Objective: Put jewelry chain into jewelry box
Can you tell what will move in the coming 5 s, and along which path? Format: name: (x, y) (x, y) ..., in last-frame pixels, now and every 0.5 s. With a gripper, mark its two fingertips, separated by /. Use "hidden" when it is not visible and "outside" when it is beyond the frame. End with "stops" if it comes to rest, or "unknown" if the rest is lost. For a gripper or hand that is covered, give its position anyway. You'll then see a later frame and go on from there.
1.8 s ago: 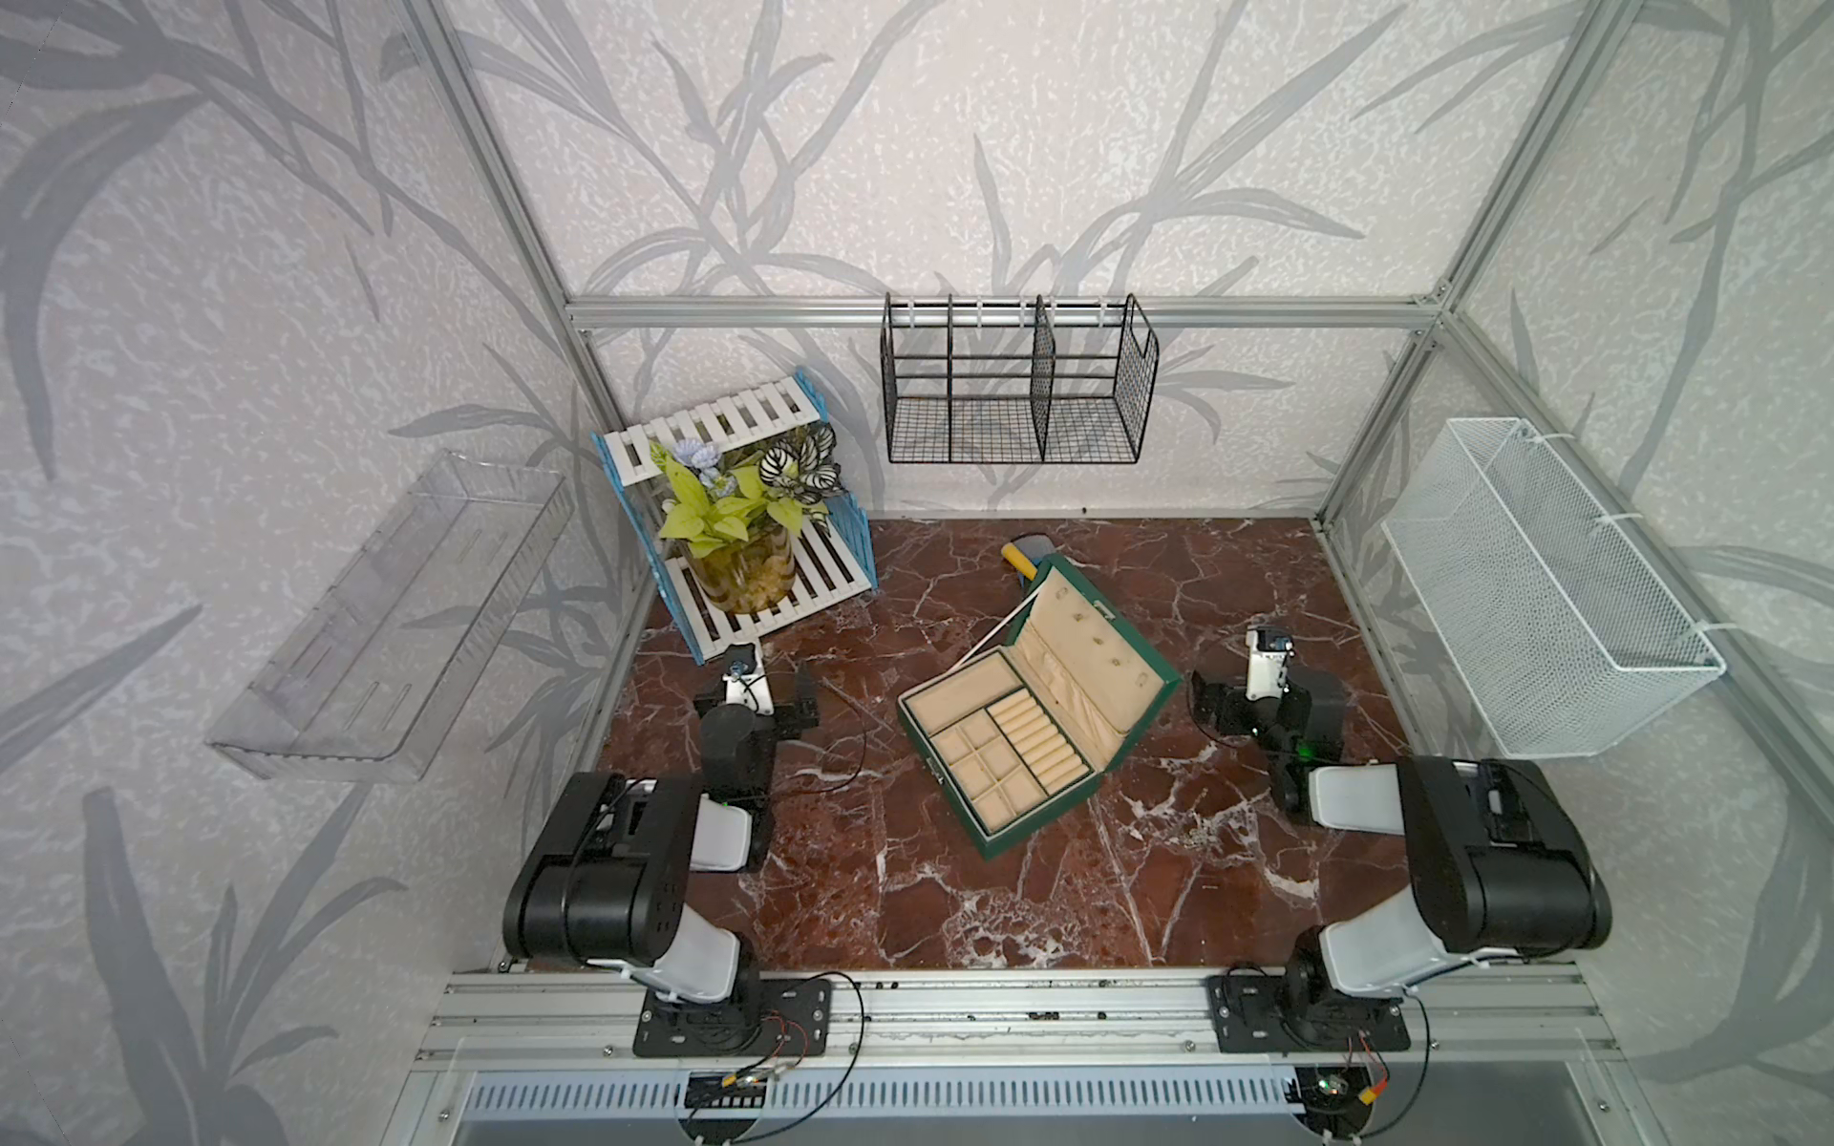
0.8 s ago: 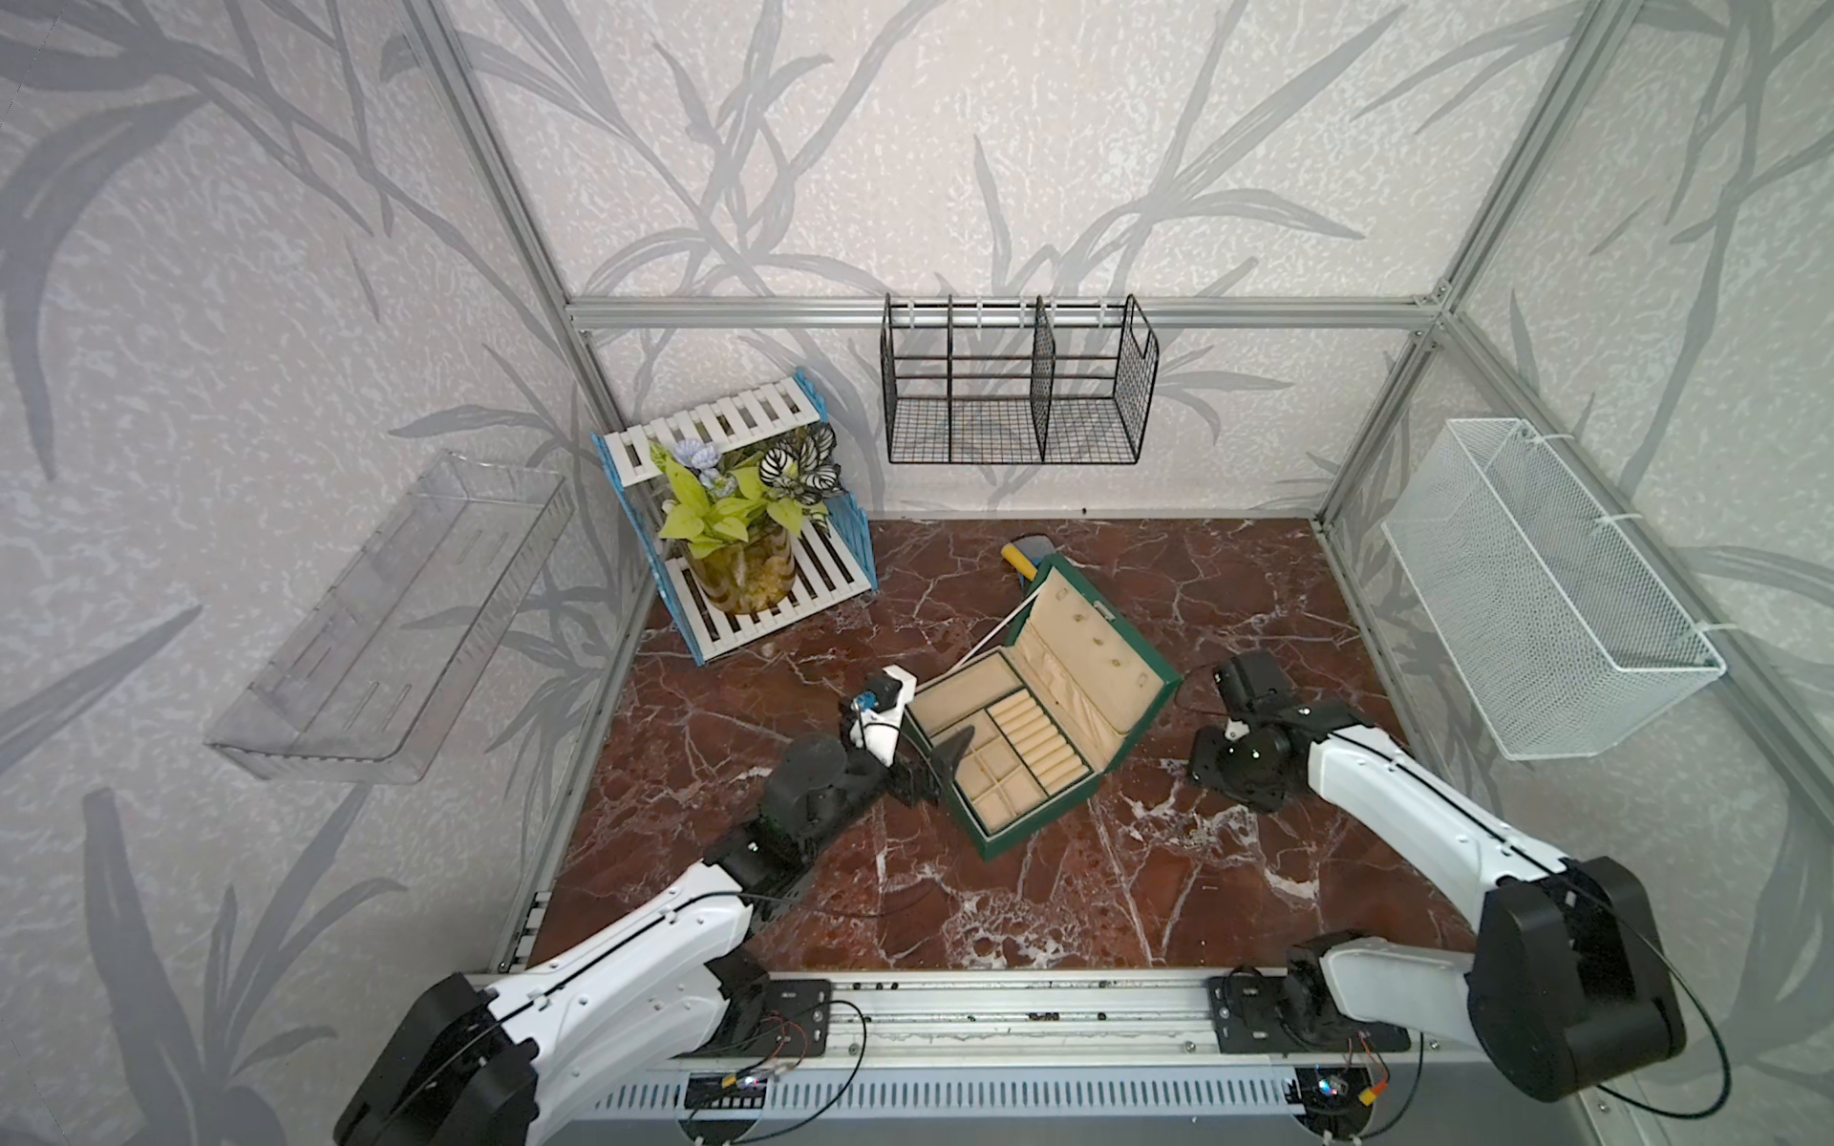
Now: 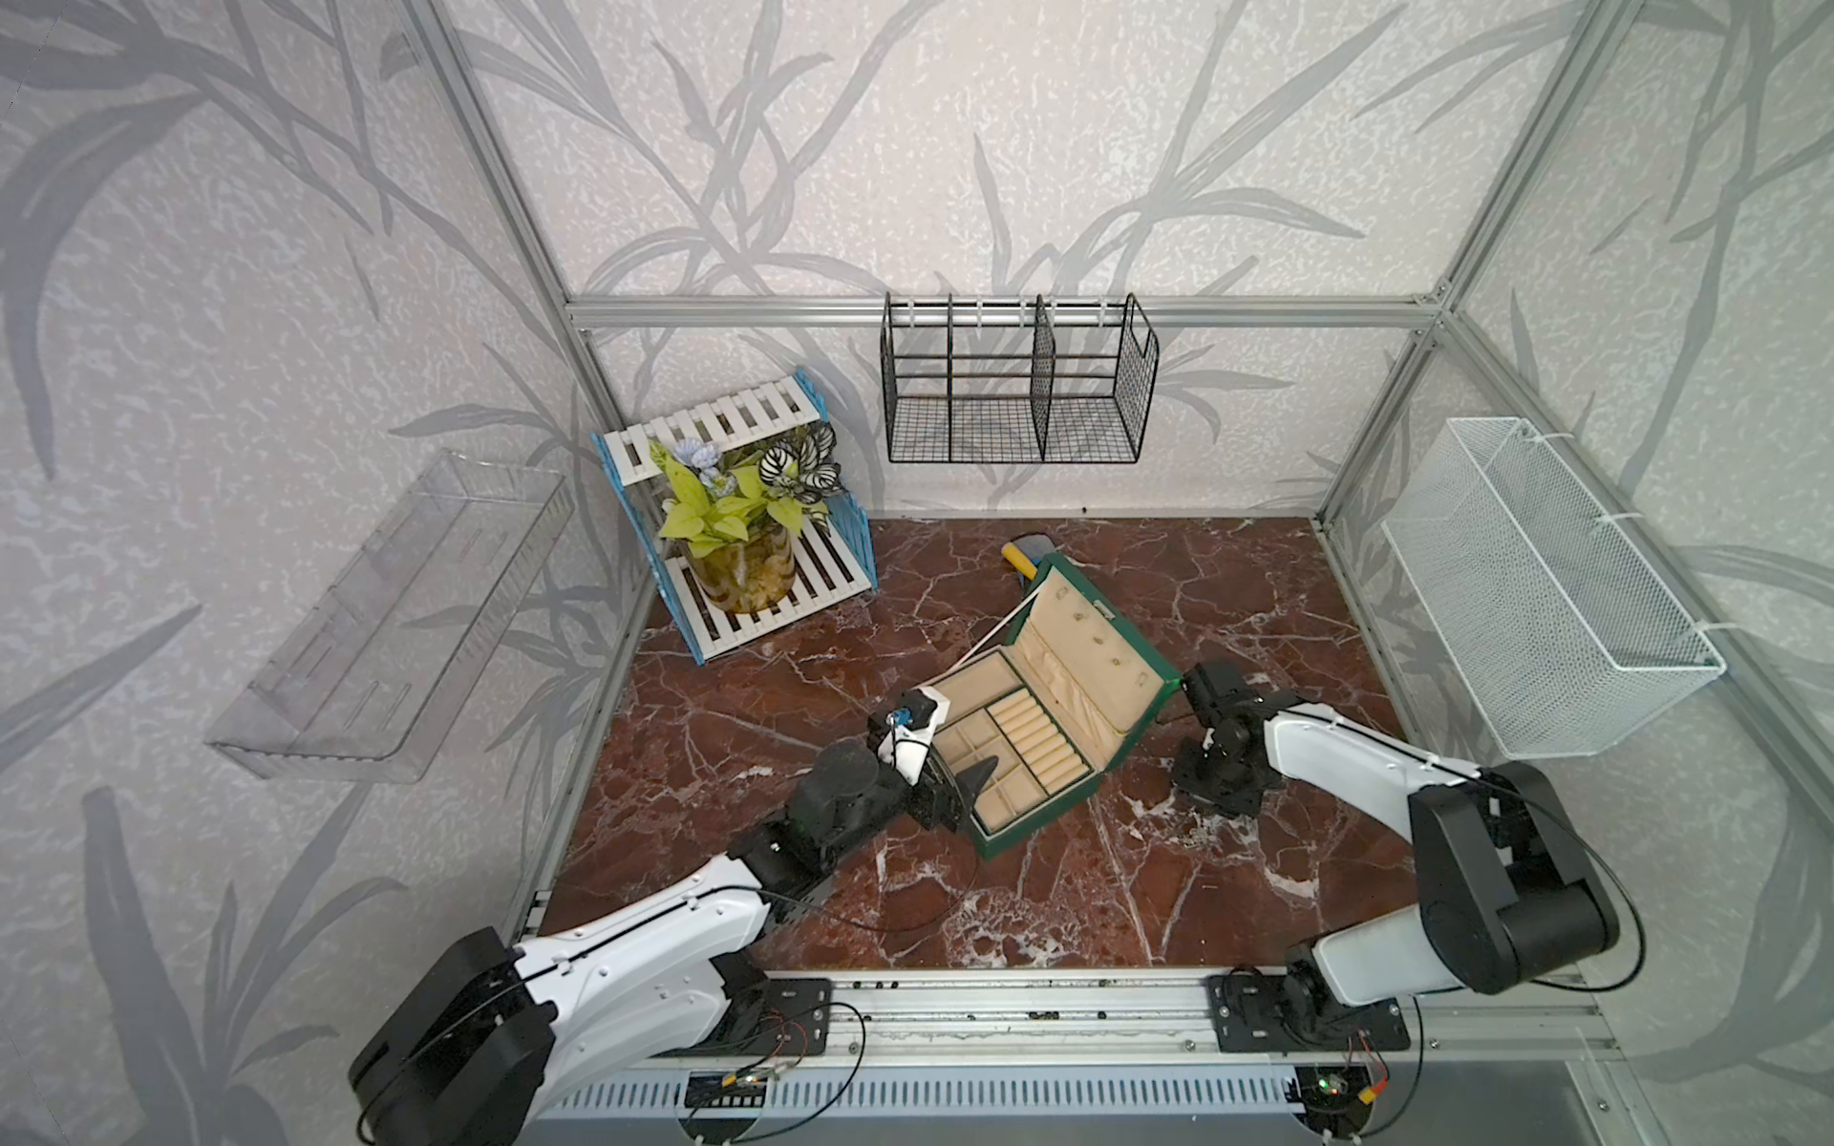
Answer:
thin jewelry chain: (1183, 825) (1183, 825) (1183, 825) (1183, 825) (1183, 825) (1176, 822) (1152, 808) (1112, 778) (1091, 757) stops
robot's left gripper: (934, 715)/(994, 762) (937, 718)/(997, 764) (939, 718)/(1000, 764) (962, 733)/(1018, 783) (995, 742)/(1050, 798) (985, 729)/(1044, 780) (978, 720)/(1033, 769) (1016, 740)/(1044, 779) (1053, 738)/(1070, 766) (1071, 741)/(1083, 765) (1080, 748)/(1087, 761)
robot's right gripper: (1186, 799)/(1204, 806) (1179, 807)/(1191, 813) (1184, 824)/(1186, 825) (1189, 815)/(1190, 815) (1182, 828)/(1213, 841) (1180, 822)/(1182, 823) (1139, 786)/(1142, 787) (1101, 751)/(1103, 751) (1090, 742)/(1091, 741) stops

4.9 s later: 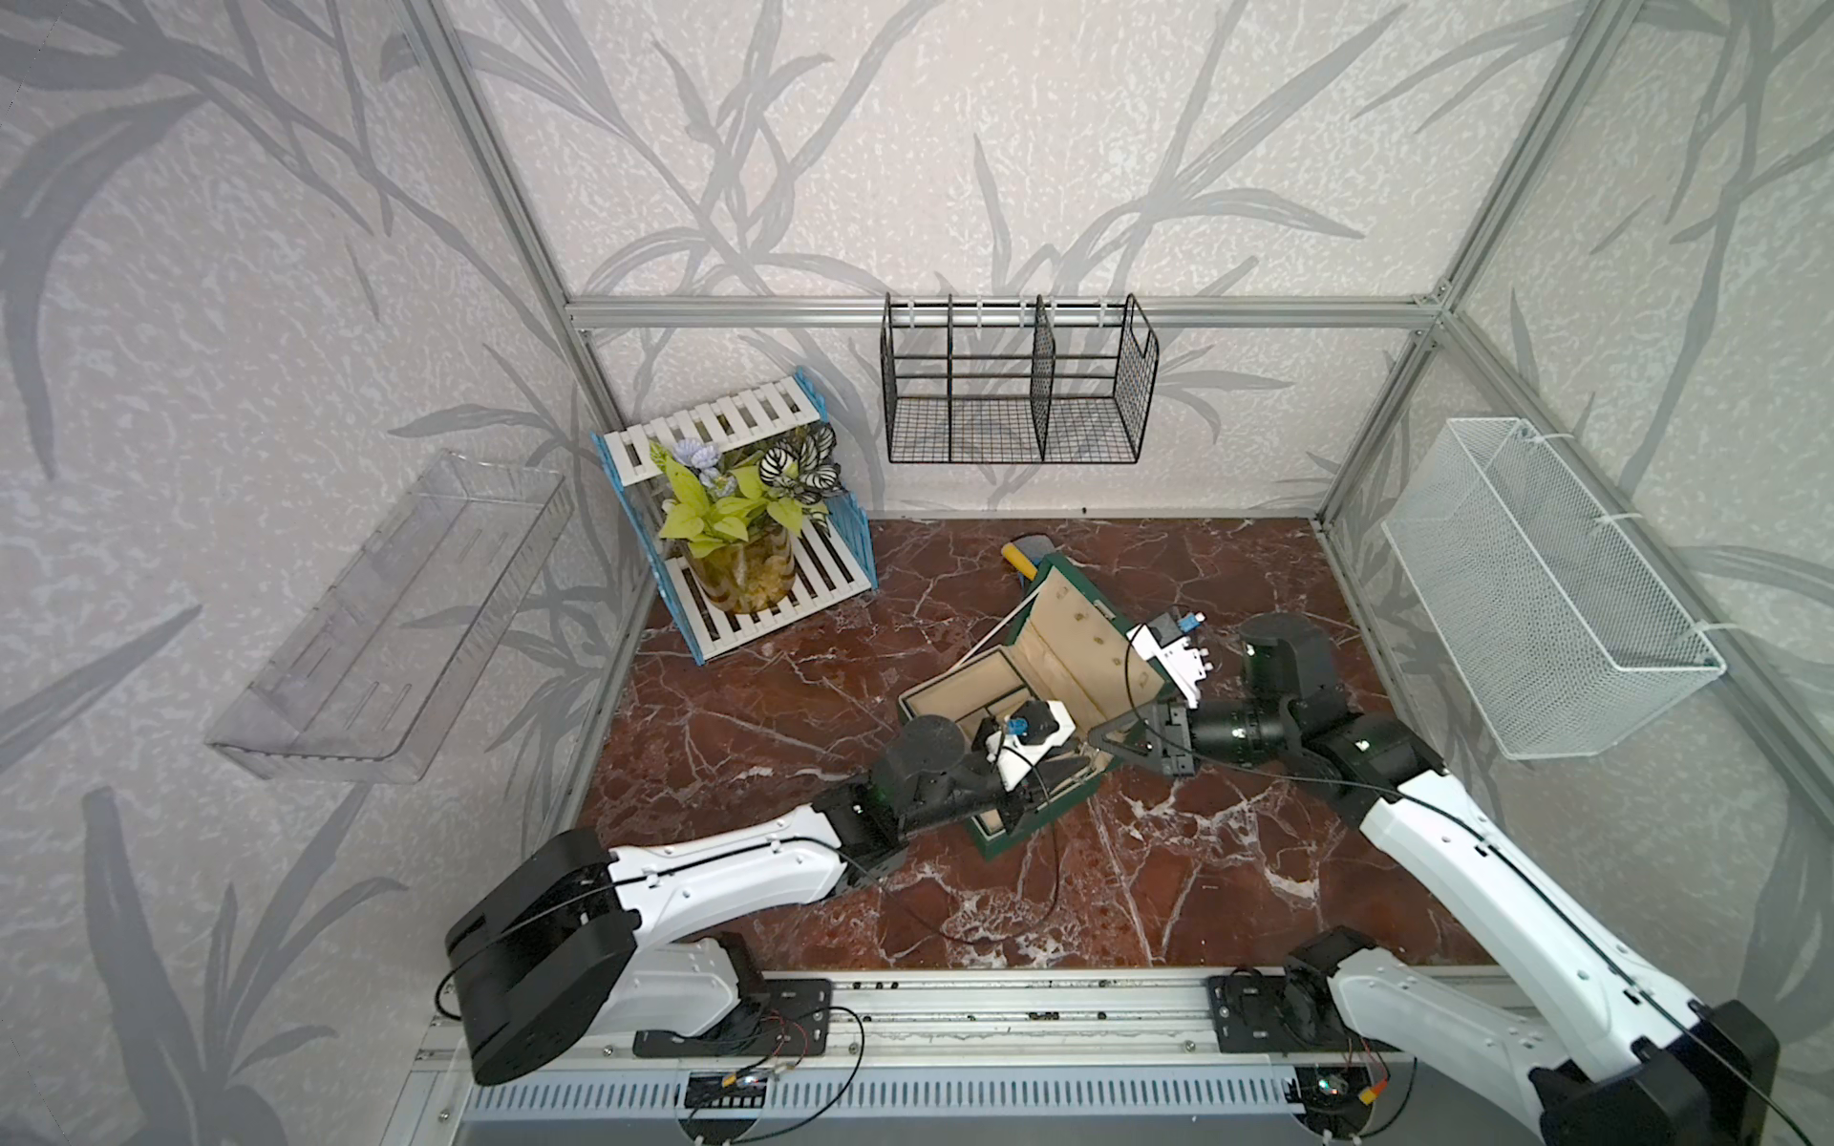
thin jewelry chain: (1089, 751) (1086, 751) (1086, 766) (1083, 790) (1071, 818) (1066, 793) (1075, 760) (1079, 735) (1083, 733) (1103, 734) (1116, 785)
robot's left gripper: (1079, 745)/(1088, 763) (1077, 747)/(1079, 750) (1061, 742)/(1063, 744) (1074, 753)/(1075, 756) (1077, 759)/(1078, 761) (1076, 755)/(1078, 759) (1016, 730)/(1054, 787) (1048, 752)/(1071, 793) (1079, 755)/(1094, 784) (1077, 776)/(1079, 778) (1045, 776)/(1047, 778)
robot's right gripper: (1089, 739)/(1090, 738) (1091, 737)/(1092, 736) (1095, 738)/(1096, 738) (1080, 775)/(1097, 766) (1069, 805)/(1077, 772) (1059, 768)/(1059, 767) (1071, 737)/(1072, 735) (1075, 711)/(1076, 710) (1080, 710)/(1081, 709) (1110, 696)/(1111, 695) (1116, 755)/(1117, 754)

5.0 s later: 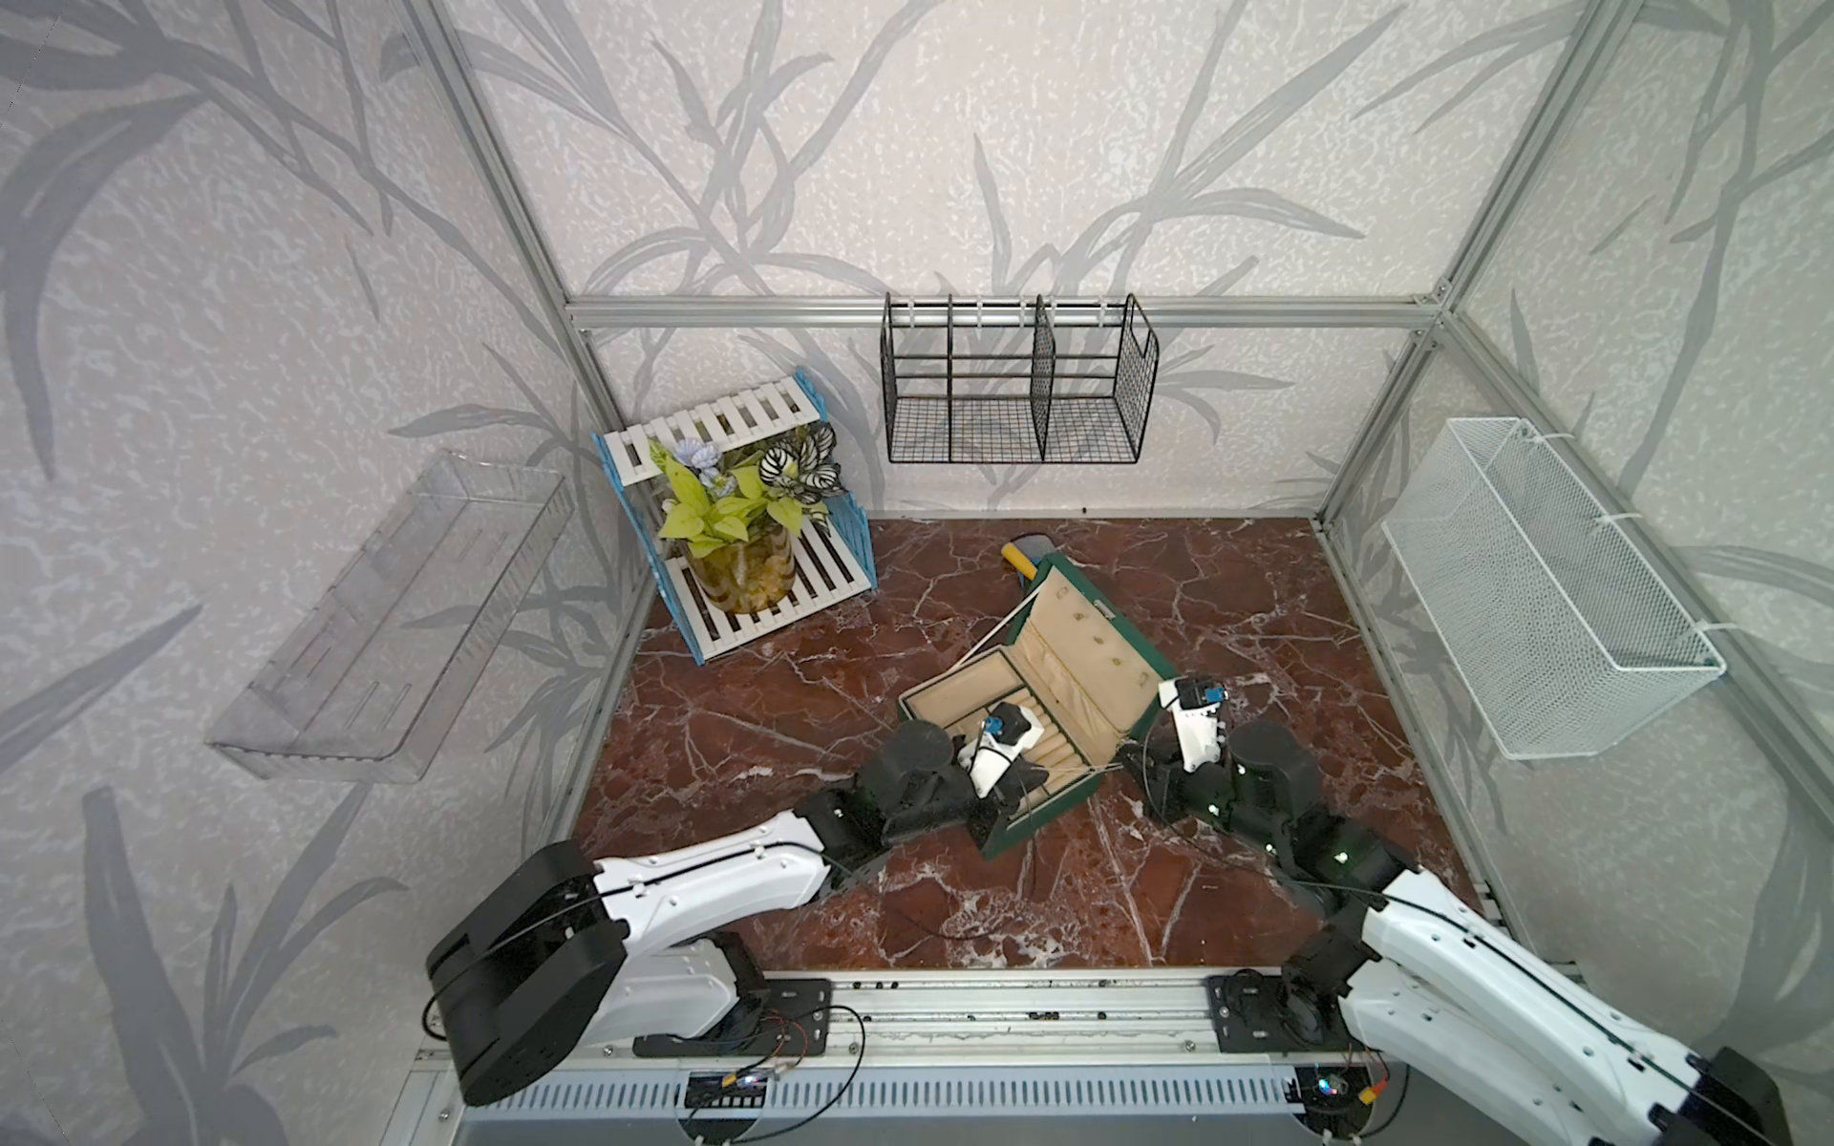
thin jewelry chain: (1118, 782) (1097, 831) (1074, 833) (1076, 834) (1085, 827) (1099, 797) (1109, 782) stops
robot's left gripper: (1044, 776)/(1045, 778) (1060, 777)/(1061, 779) (1066, 787)/(1067, 790) (1080, 789)/(1081, 792) (1070, 787)/(1073, 796) (1031, 705)/(1052, 730) (1055, 622)/(1075, 644) (1081, 596)/(1097, 615) (1084, 609)/(1088, 613) (1070, 611)/(1073, 614) (1067, 613)/(1070, 616)
robot's right gripper: (1118, 750)/(1120, 749) (1075, 787)/(1096, 767) (1051, 807)/(1069, 772) (1066, 765)/(1072, 753) (1078, 760)/(1079, 757) (1108, 742)/(1110, 741) (1118, 735)/(1120, 734) stops

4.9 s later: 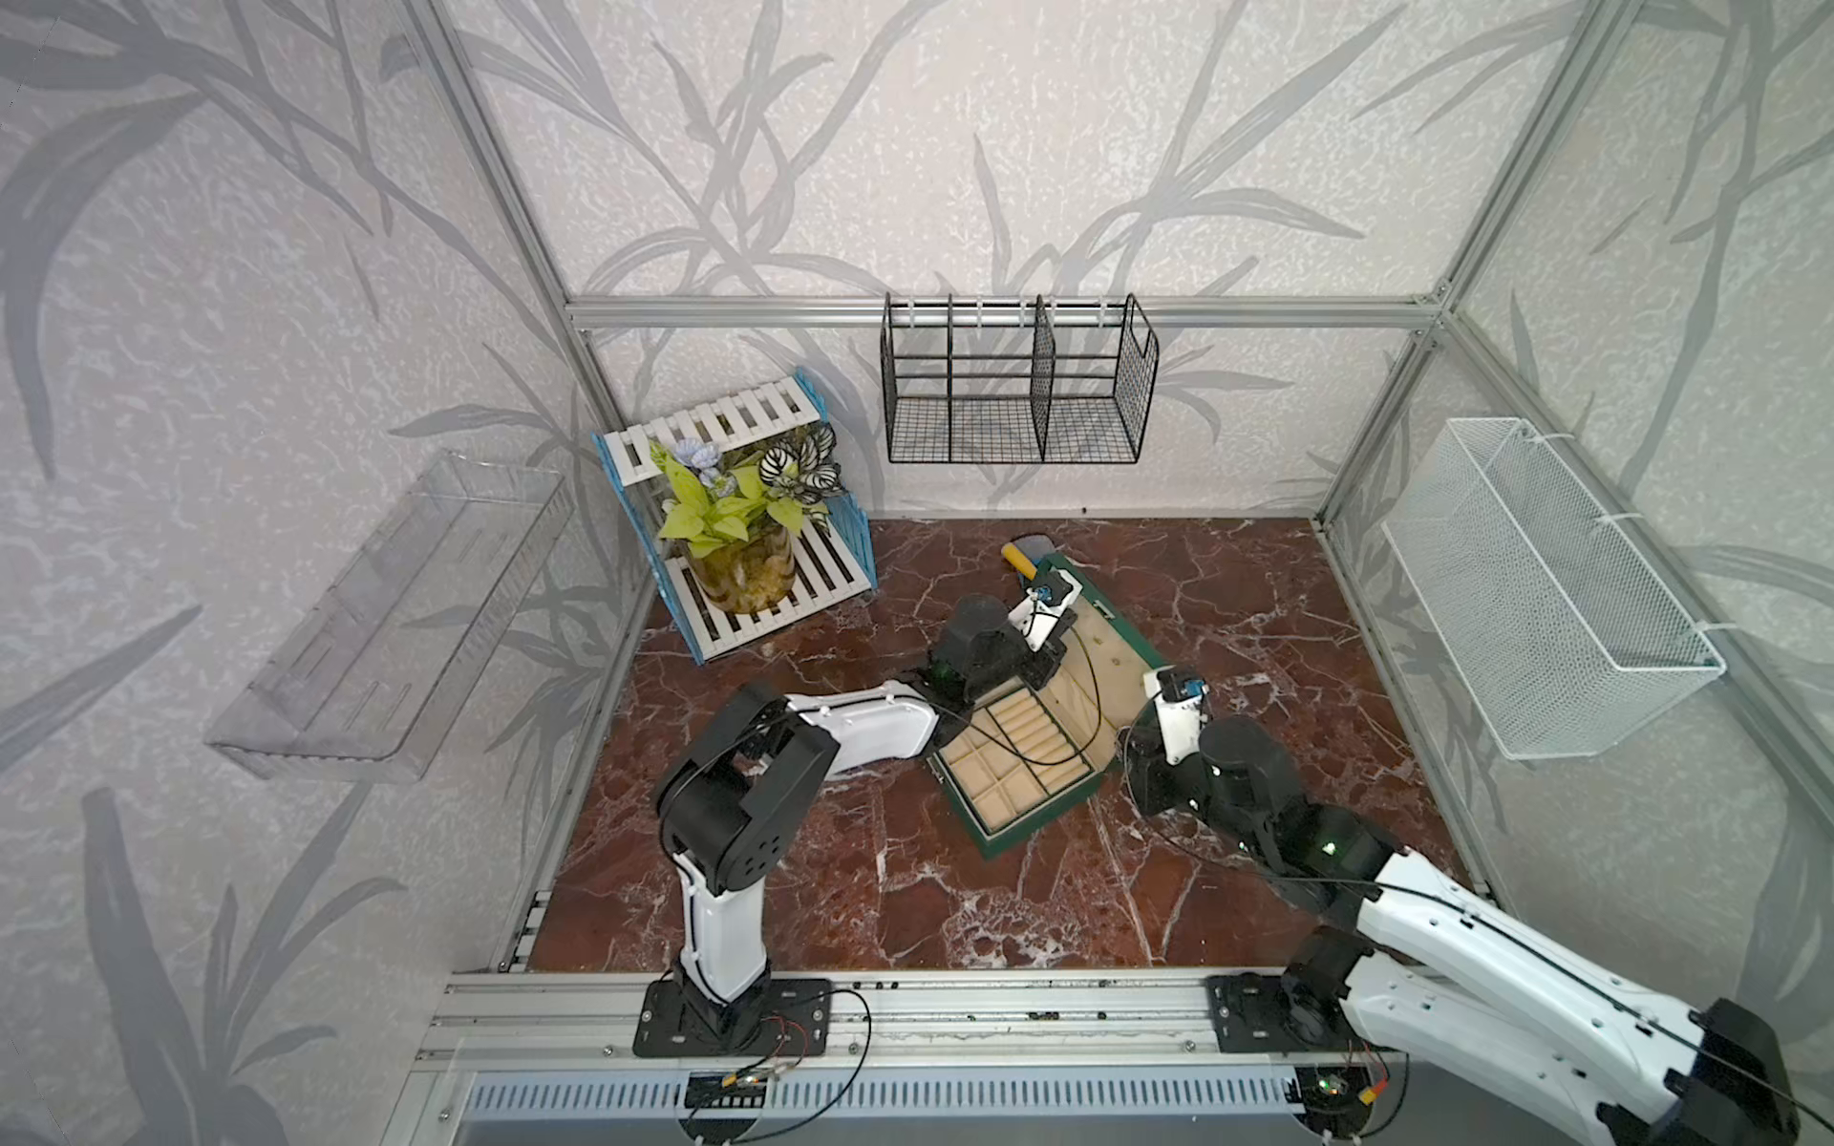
thin jewelry chain: (1112, 771) (1112, 771) (1110, 769) (1101, 751) (1073, 710) (1058, 666) stops
robot's left gripper: (1067, 613)/(1070, 616) (1065, 615)/(1068, 617) (1065, 617)/(1067, 619) (1032, 603)/(1057, 623) (974, 609)/(1007, 631) (978, 618)/(1010, 641) stops
robot's right gripper: (1121, 732)/(1123, 731) (1121, 732)/(1123, 731) (1119, 734)/(1121, 733) (1106, 709)/(1108, 708) (1068, 655)/(1070, 654) (1062, 609)/(1064, 608) (1077, 609)/(1079, 608) (1081, 608)/(1083, 607) (1082, 608)/(1090, 605) (1065, 607)/(1105, 593) (1066, 622)/(1129, 595)

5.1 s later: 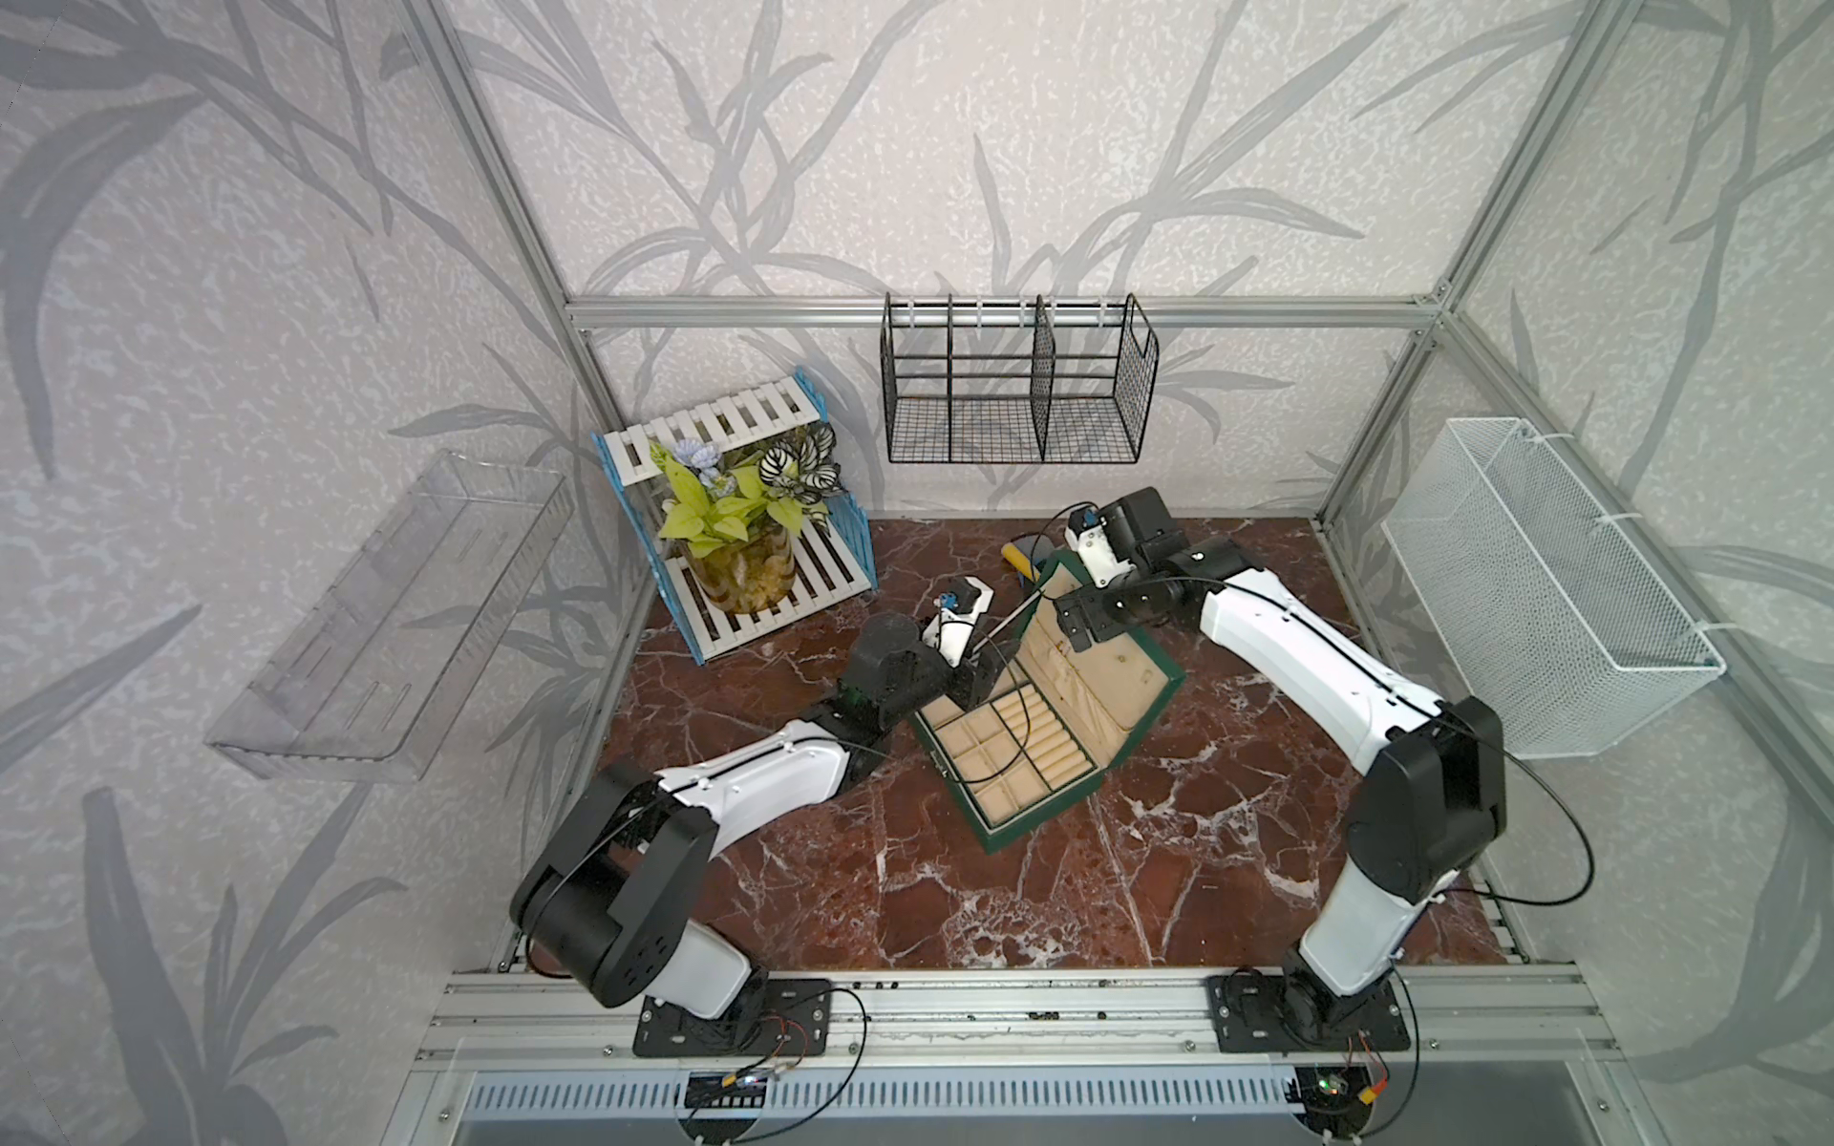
thin jewelry chain: (1063, 653) (1063, 645) (1063, 645) (1050, 656) (1043, 670) (1062, 712) (1082, 754) stops
green jewelry box: (1043, 699) (1043, 699) (1040, 702) (1035, 728) (1040, 757) stops
robot's left gripper: (985, 621)/(1017, 645) (983, 619)/(1015, 644) (982, 623)/(1013, 648) (979, 642)/(1009, 668) (969, 662)/(998, 690) (966, 677)/(995, 699) (972, 685)/(1000, 703) (972, 684)/(1000, 703) (984, 695)/(1008, 709) (1019, 673)/(1033, 682) (1028, 675)/(1045, 685)
robot's right gripper: (1063, 623)/(1125, 594) (1075, 616)/(1111, 596) (1081, 610)/(1097, 601) (1054, 634)/(1064, 623) (1038, 643)/(1058, 613) (1064, 731)/(1086, 697) (1080, 734)/(1096, 714) (1076, 743)/(1090, 726) stops

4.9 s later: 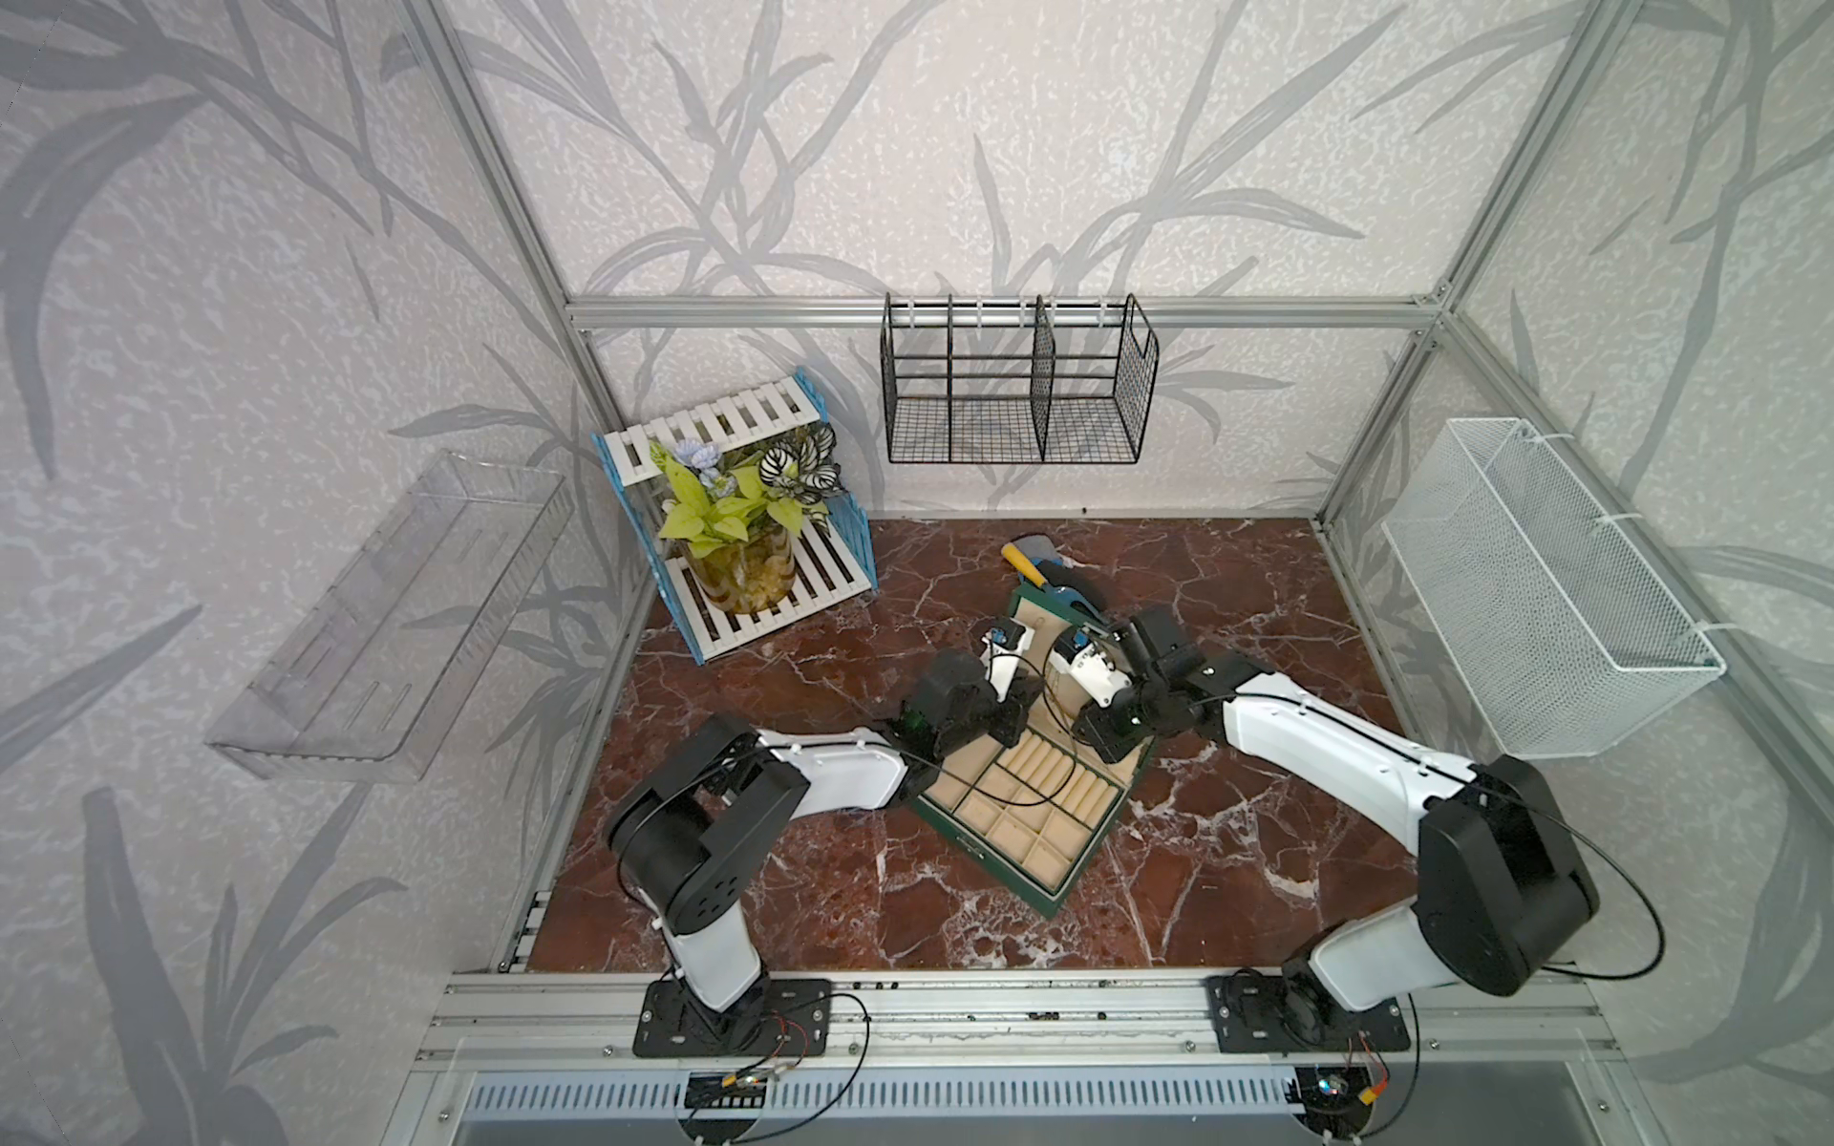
robot's left gripper: (1027, 676)/(1043, 686) (1032, 666)/(1050, 677) (1036, 665)/(1052, 674) (1053, 662)/(1054, 662) (1050, 647)/(1052, 648) (1037, 655)/(1038, 656) (1039, 656)/(1040, 657) (1039, 667)/(1052, 676) (1040, 664)/(1061, 677) (1050, 660)/(1065, 669) (1066, 662)/(1066, 662)

